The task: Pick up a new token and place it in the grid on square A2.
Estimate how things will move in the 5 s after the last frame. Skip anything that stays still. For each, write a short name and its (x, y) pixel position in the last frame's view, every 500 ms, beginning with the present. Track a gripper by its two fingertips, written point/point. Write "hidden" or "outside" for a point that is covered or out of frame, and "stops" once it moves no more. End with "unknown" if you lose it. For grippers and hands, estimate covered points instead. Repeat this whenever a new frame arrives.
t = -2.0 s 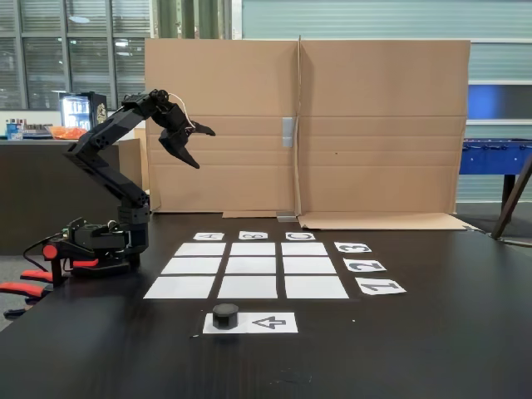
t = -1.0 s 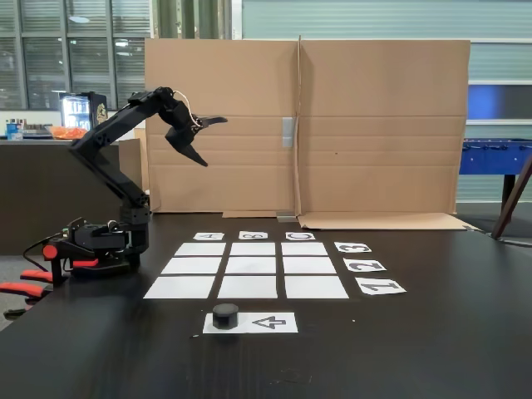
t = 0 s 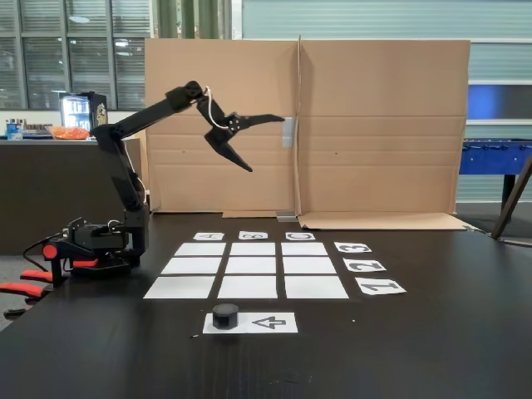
black robot gripper: (252, 171)/(283, 120) (269, 191)/(309, 141) (261, 216)/(307, 172) (241, 242)/(292, 205) (220, 257)/(275, 227) (204, 272)/(263, 248) (202, 284)/(262, 263) (200, 296)/(262, 279) (199, 304)/(261, 290) (199, 309)/(261, 297) (199, 314)/(260, 304)

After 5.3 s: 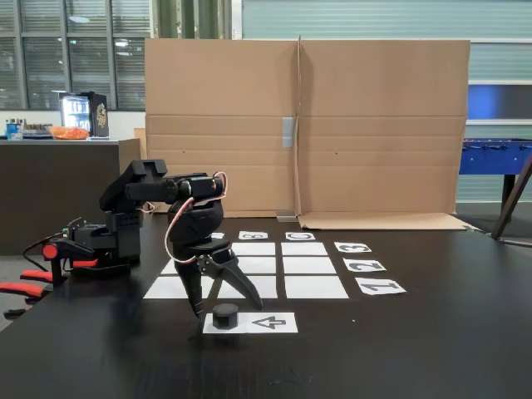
black cylindrical token: (225, 317) (225, 317) (225, 317) (225, 317) (225, 317) (225, 317) (225, 317) (225, 317) (223, 315) (222, 311) (233, 289)
black robot gripper: (199, 317)/(260, 308) (205, 314)/(269, 304) (206, 315)/(267, 308) (206, 315)/(260, 312) (207, 316)/(253, 316) (207, 316)/(246, 319) (208, 315)/(244, 320) (209, 314)/(242, 320) (209, 314)/(239, 320) (210, 312)/(237, 316) (223, 293)/(246, 292)

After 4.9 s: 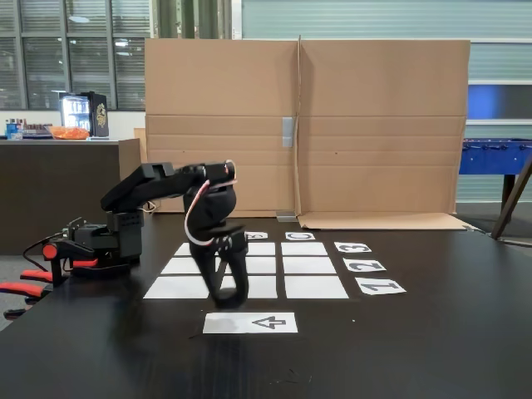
black cylindrical token: (228, 298) (254, 253) (239, 237) (223, 221) (208, 218) (198, 231) (194, 242) (191, 250) (188, 257) (187, 260) (186, 261)
black robot gripper: (218, 303)/(240, 302) (243, 255)/(269, 254) (228, 239)/(252, 238) (213, 223)/(234, 222) (198, 219)/(218, 218) (189, 235)/(208, 232) (185, 246)/(203, 244) (182, 254)/(200, 250) (179, 261)/(197, 257) stops

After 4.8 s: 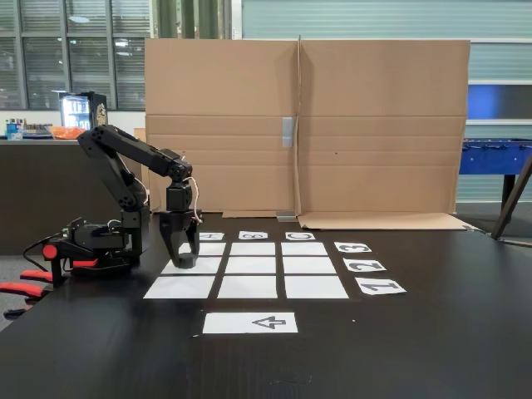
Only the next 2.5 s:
black robot gripper: (178, 266)/(195, 260) (178, 263)/(204, 251) (183, 252)/(214, 234) (198, 225)/(227, 205) (211, 193)/(229, 166) (205, 170)/(215, 136)

